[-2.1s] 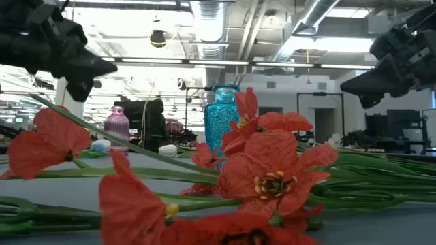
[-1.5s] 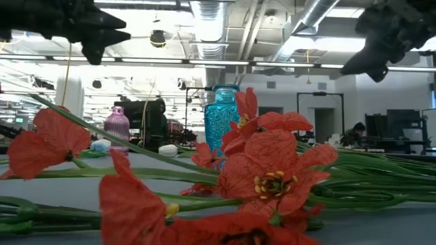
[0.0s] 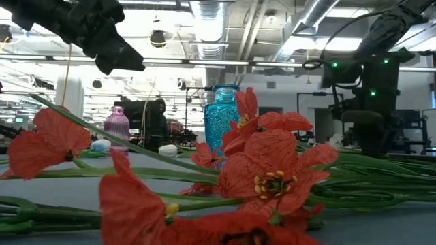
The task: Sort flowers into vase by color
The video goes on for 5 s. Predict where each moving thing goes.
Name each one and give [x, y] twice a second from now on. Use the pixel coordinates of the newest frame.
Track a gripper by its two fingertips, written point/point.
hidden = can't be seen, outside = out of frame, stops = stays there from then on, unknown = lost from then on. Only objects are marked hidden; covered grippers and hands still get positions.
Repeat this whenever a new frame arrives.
white flower bunch: [358, 148] [337, 131] [328, 67] [294, 24] [270, 11] hidden [236, 14] [232, 27] [222, 45] [215, 56] [214, 58]
robot's left gripper: [144, 69]/[142, 62] [144, 71]/[145, 65] [144, 71]/[145, 65] [143, 72]/[142, 66] [145, 59]/[141, 50] [136, 71]/[133, 62] [136, 71]/[132, 62] [136, 71]/[132, 62] [135, 72]/[131, 63] [134, 80]/[131, 69] [91, 92]/[97, 83]
robot's right gripper: [371, 166]/[379, 165] [348, 136]/[349, 136] [353, 67]/[354, 69] [299, 32]/[299, 34] outside outside [232, 2]/[232, 4] [227, 29]/[227, 30] [220, 55]/[221, 62] [262, 60]/[260, 73] [289, 39]/[282, 55]

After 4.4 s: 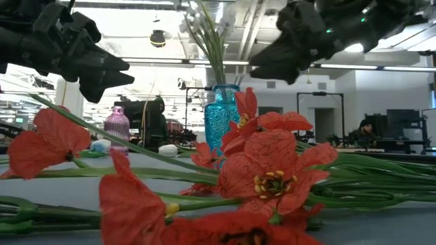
light blue tulip: [68, 151] [68, 151] [68, 151] [68, 151] [90, 152] [124, 110] [133, 51] [123, 19] [150, 21] [201, 31] [223, 26]
robot's left gripper: [133, 79]/[129, 68] [102, 84]/[106, 74] [58, 134]/[68, 129] [34, 160]/[45, 161] [44, 166]/[48, 167] [106, 133]/[106, 133] [132, 50]/[132, 50] outside outside outside outside
robot's right gripper: [252, 63]/[251, 76] [288, 39]/[281, 54] [290, 50]/[282, 63] [292, 51]/[283, 64] [293, 51]/[284, 64] [293, 51]/[283, 64] [294, 26]/[282, 45] outside outside outside outside

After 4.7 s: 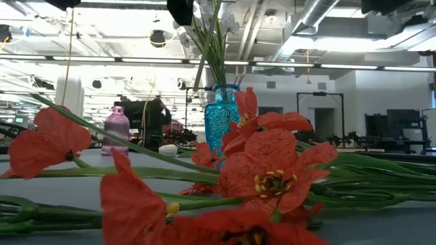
light blue tulip: [211, 33] [230, 22] [271, 24] [263, 24] [255, 24] [248, 26] [240, 27] [244, 41] stops
robot's left gripper: outside outside [201, 19]/[200, 15] [185, 39]/[184, 36] [185, 43]/[184, 40] [183, 45]/[182, 42] [181, 48]/[180, 46] [178, 49]/[176, 46] [160, 59]/[156, 53] outside outside
robot's right gripper: outside outside outside outside [249, 0]/[249, 1] [235, 15]/[234, 17] [235, 14]/[234, 26] [254, 40]/[252, 55] [295, 35]/[290, 50] [335, 26]/[323, 46] outside/[329, 17]

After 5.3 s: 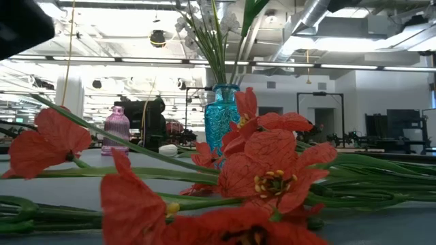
white flower bunch: [41, 218] [41, 218] [41, 218] [40, 211] [36, 153] [31, 82] [133, 17] [141, 17] [153, 17] [211, 14] [400, 15]
robot's left gripper: outside outside outside outside outside [26, 10]/[26, 10] outside [169, 8]/[169, 8] [182, 15]/[182, 15] [196, 1]/outside outside
robot's right gripper: outside/[334, 11] outside/[336, 7] outside/[342, 1] outside/[340, 1] outside outside outside [315, 27]/[286, 15] [273, 25]/[260, 19] [275, 29]/[273, 29] outside

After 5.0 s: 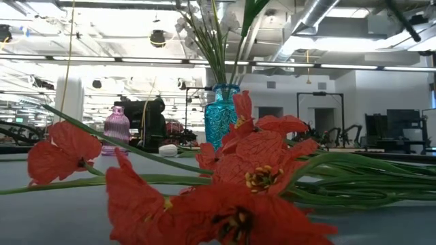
white flower bunch: [400, 15] hidden hidden hidden [337, 12] [310, 27] [293, 34] [293, 32] [304, 28] [318, 24] [289, 27]
robot's left gripper: outside outside outside outside outside outside outside outside outside outside [161, 24]/[165, 13]
robot's right gripper: outside outside outside outside outside outside outside outside outside outside [283, 18]/[283, 20]

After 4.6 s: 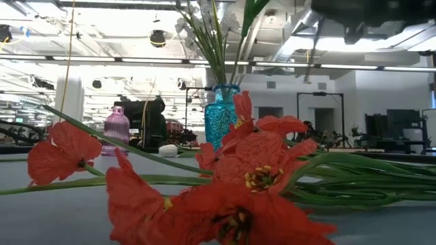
white flower bunch: [320, 24] [284, 27] [264, 29] [259, 29] [254, 31] [249, 37] [244, 41] [240, 46] [235, 51] stops
robot's left gripper: outside [162, 30]/[166, 20] [164, 35]/[167, 29] [163, 38]/[165, 30] [163, 38]/[165, 30] [163, 38]/[164, 31] [163, 39]/[163, 31] [162, 41]/[162, 32] [162, 41]/[161, 32] [150, 56]/[146, 50] [139, 74]/[143, 73]
robot's right gripper: [310, 6]/[310, 8] [279, 22]/[279, 23] [248, 17]/[248, 18] [245, 20]/[245, 22] [241, 32]/[241, 33] [236, 43]/[237, 46] [227, 47]/[228, 55] [227, 57]/[229, 69] [266, 51]/[266, 62] [324, 34]/[318, 49] [353, 18]/[339, 34]

